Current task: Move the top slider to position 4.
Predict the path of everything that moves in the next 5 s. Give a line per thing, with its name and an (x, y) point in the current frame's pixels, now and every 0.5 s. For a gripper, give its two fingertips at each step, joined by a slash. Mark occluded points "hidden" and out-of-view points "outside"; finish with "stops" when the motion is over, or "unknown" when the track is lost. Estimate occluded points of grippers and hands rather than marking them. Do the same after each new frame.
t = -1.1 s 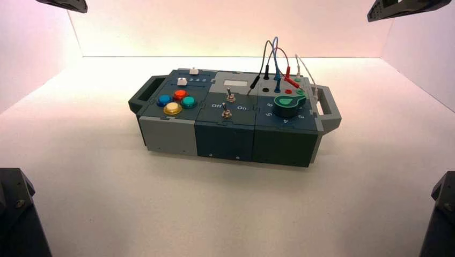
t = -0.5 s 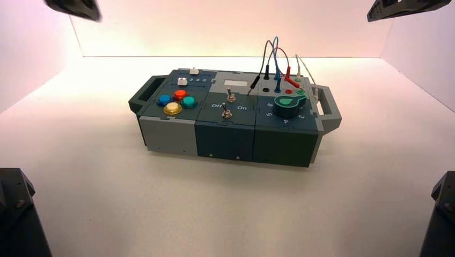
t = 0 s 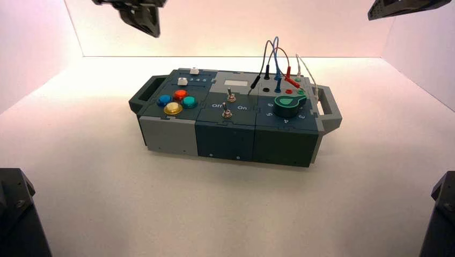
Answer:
robot's left gripper: (156, 32)/(156, 32) (176, 60)/(176, 60) (190, 60)/(190, 60) (192, 65)/(193, 65) (194, 66)/(194, 66) (192, 64)/(192, 65) (183, 56)/(183, 56) (186, 64)/(186, 64) (191, 65)/(191, 65) stops

